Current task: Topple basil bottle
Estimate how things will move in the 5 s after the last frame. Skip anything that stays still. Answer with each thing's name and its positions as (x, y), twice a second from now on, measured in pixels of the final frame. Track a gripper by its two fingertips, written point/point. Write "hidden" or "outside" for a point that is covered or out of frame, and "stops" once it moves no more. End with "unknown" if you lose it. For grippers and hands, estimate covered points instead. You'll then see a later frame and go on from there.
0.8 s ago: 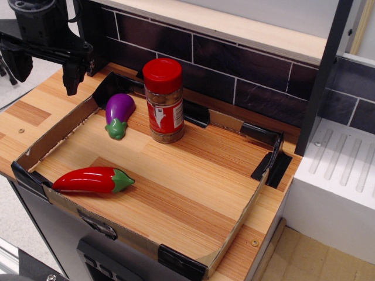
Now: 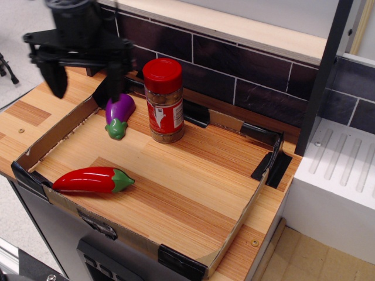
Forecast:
spice bottle with red cap: (165, 101) (165, 101) (165, 101) (164, 97) (166, 96) (157, 92) (160, 95) (172, 109) (180, 132) (183, 150) (191, 152)
black robot gripper: (60, 97)/(116, 101) (112, 97)/(168, 99) (138, 97)/(192, 96) (140, 87)/(191, 83) (141, 89)/(190, 87) (133, 89)/(181, 84) (136, 100)/(184, 92) (156, 127)/(206, 116) (168, 165)/(217, 151) (170, 179)/(218, 163) (165, 156)/(216, 138)

